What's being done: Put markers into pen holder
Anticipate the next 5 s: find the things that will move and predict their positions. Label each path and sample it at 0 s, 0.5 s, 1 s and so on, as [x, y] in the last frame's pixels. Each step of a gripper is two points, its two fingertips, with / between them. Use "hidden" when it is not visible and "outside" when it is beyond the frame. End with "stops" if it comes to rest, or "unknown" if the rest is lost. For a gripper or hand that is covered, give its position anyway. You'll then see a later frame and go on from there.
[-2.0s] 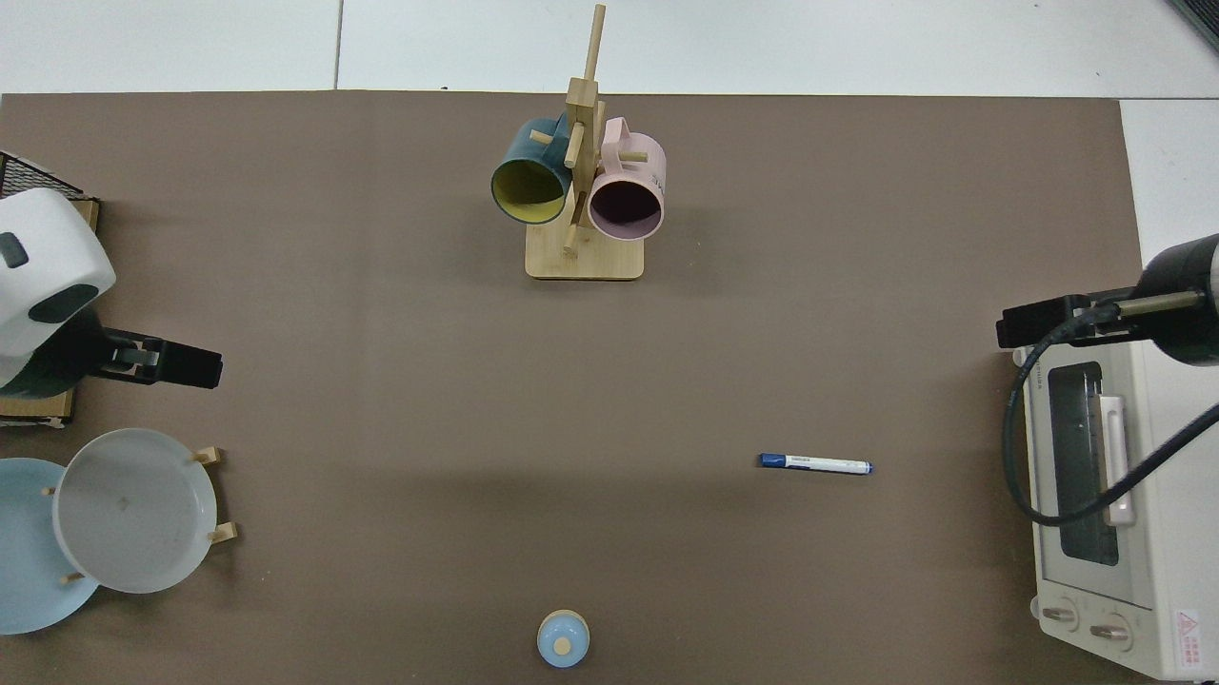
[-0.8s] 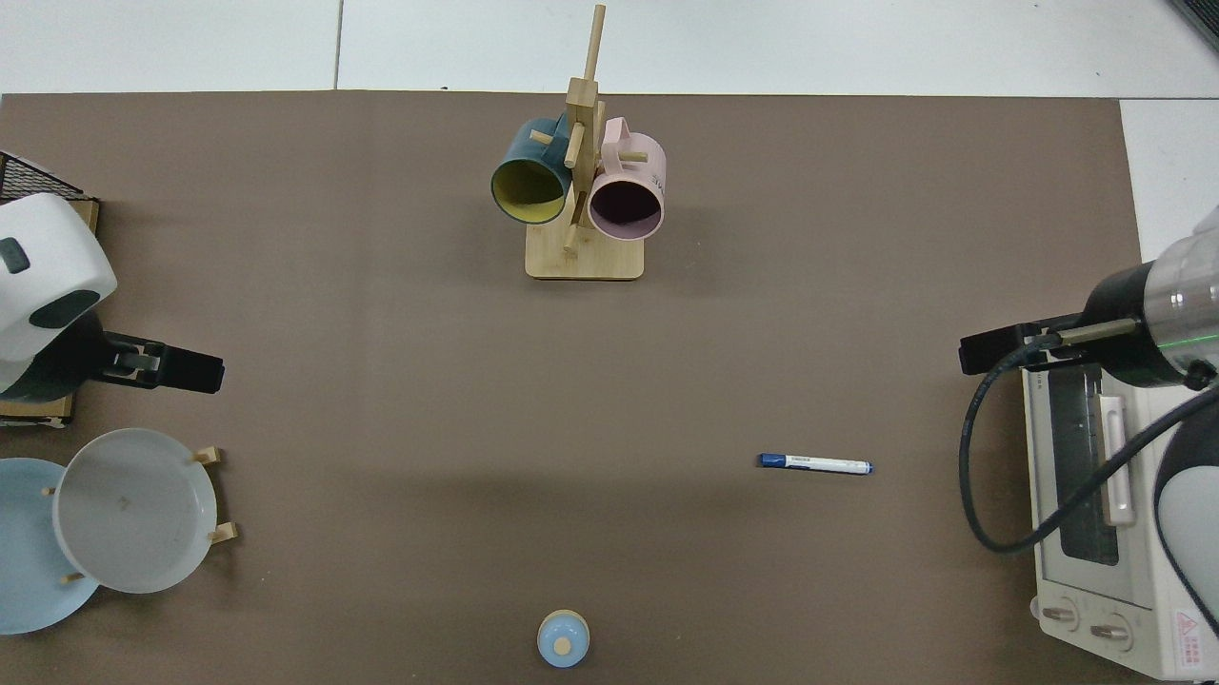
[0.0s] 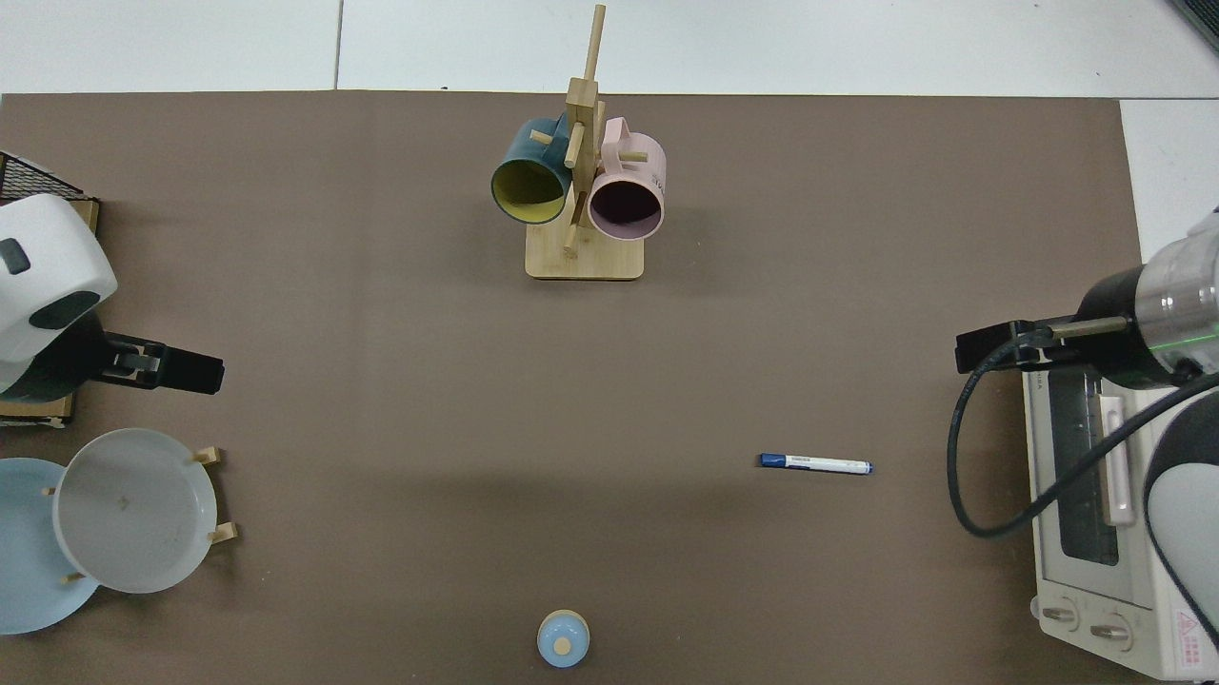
robot's right gripper: [1069, 357]/[963, 362] [1032, 382]/[933, 353] [958, 401]/[881, 345] [917, 431]/[855, 370] [916, 441]/[843, 405] [916, 445]/[847, 403] [964, 453]/[898, 408] [912, 463]/[846, 416] [901, 403]/[831, 356] [879, 423]/[805, 427] [861, 412]/[826, 470]

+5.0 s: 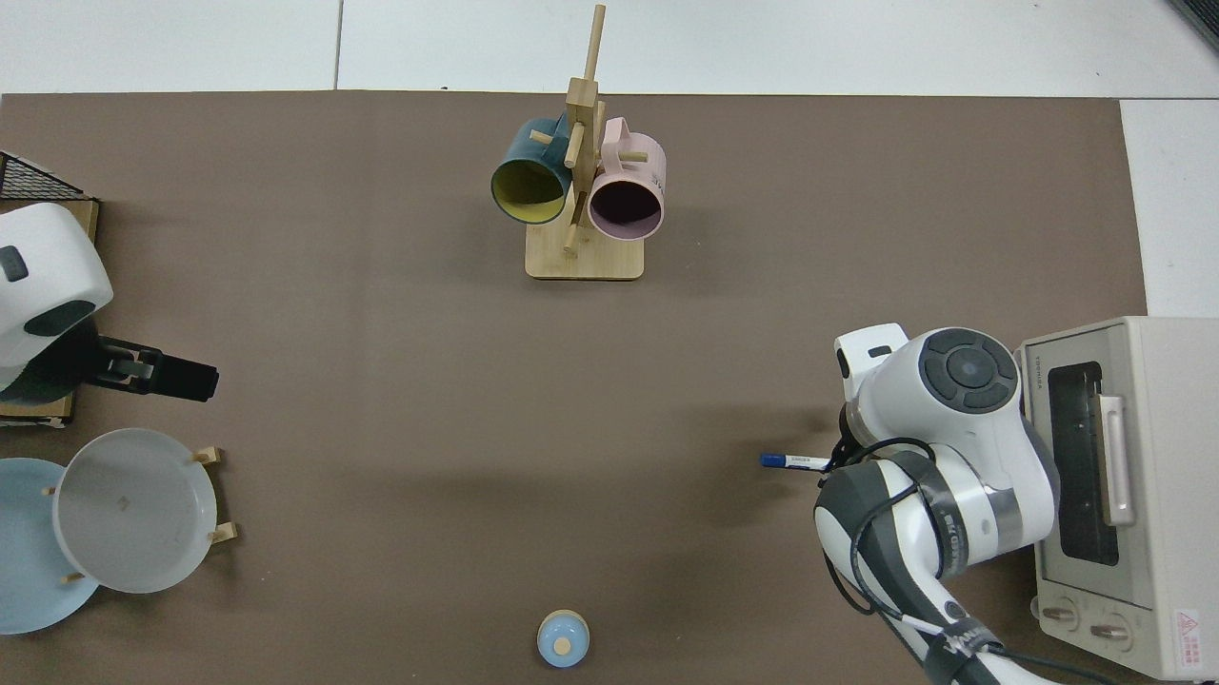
white marker with blue cap: [815, 464] [815, 464] [815, 464] [815, 462] [804, 443] [770, 415] [692, 413] [590, 426] [507, 432] [486, 426] [482, 430]
robot's left gripper: [208, 385]/[108, 365] [209, 385]/[109, 365] [212, 385]/[112, 364] [212, 385]/[112, 364] [209, 388]/[112, 359] [206, 382]/[126, 320] [217, 387]/[175, 296] [304, 408]/[280, 311] [388, 443]/[382, 344] [422, 465]/[417, 371] [450, 465]/[447, 404]
robot's right gripper: [860, 413]/[828, 472] [862, 428]/[852, 491] [862, 436]/[855, 485] [861, 455]/[858, 483] [850, 454]/[849, 467] [824, 414]/[823, 427] [746, 414]/[745, 429] [653, 428]/[650, 444] [574, 433]/[572, 450] [558, 425]/[555, 443] [548, 428]/[546, 446]

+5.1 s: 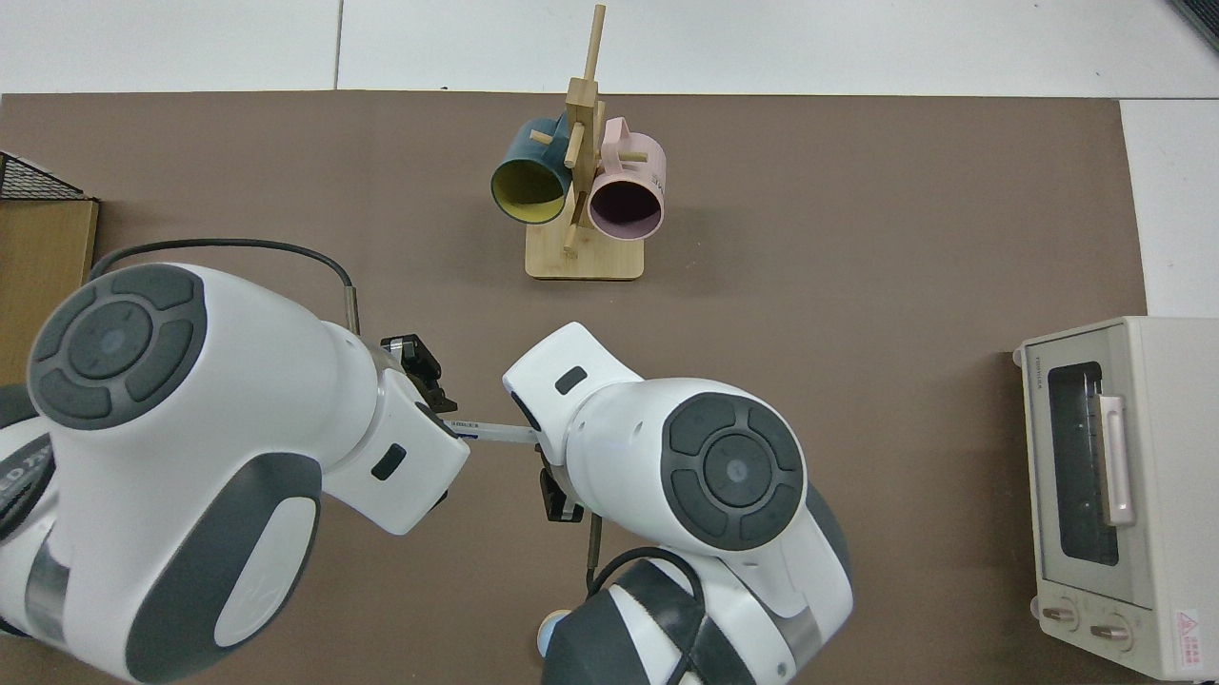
white marker with blue cap: [482, 430] [482, 436] [473, 431] [398, 411] [288, 388] [153, 375] [13, 354] hidden hidden hidden hidden
robot's left gripper: [452, 464]/[449, 408] [457, 445]/[456, 427] [447, 443]/[446, 425] [367, 424]/[366, 406] [252, 403]/[249, 385] [98, 387]/[97, 369] outside outside outside stops
robot's right gripper: [548, 428]/[546, 446] [547, 430]/[546, 447] [587, 379]/[573, 447] [731, 329]/[679, 390] [801, 321]/[722, 343] [906, 340]/[812, 351] [1018, 342]/[915, 357] [1032, 342]/[929, 354] [1053, 340]/[949, 349] stops

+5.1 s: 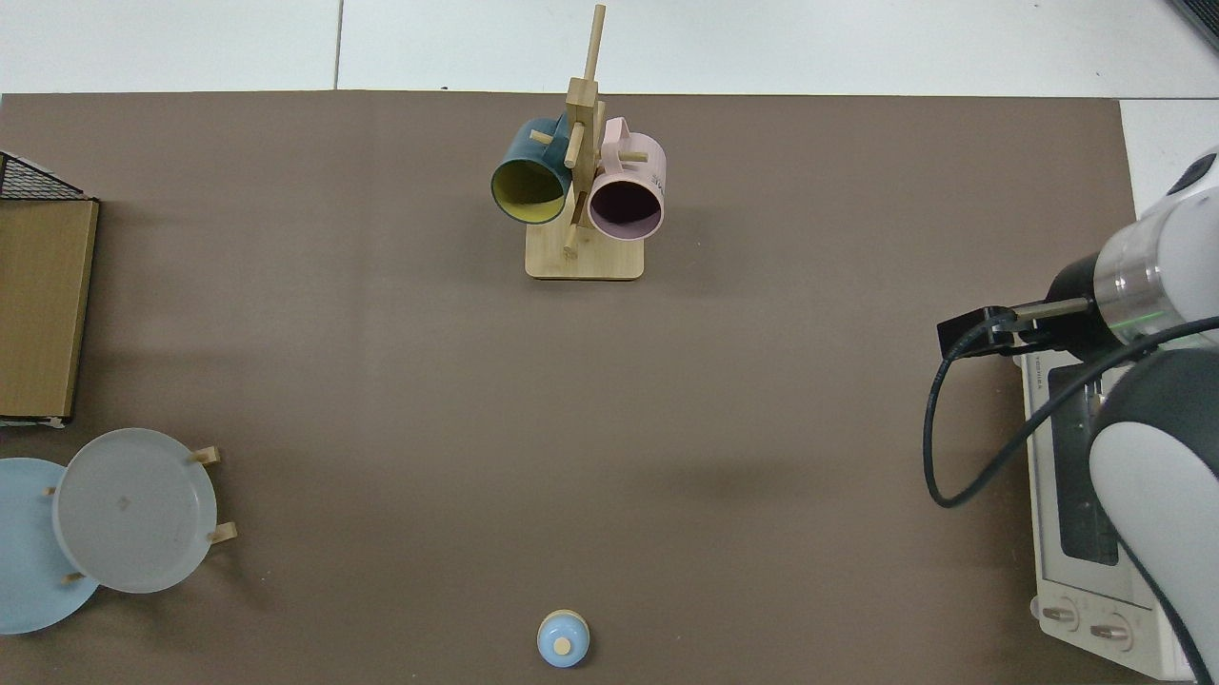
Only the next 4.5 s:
robot's left gripper: outside outside outside [127, 312]/[22, 289] [199, 317]/[93, 309] [189, 320]/[81, 312] [175, 323]/[63, 315] [196, 328]/[84, 313] [190, 329]/[83, 316] [196, 342]/[90, 327]
robot's right gripper: [1053, 340]/[949, 350] [1107, 350]/[1003, 358] [1130, 345]/[1026, 361] stops

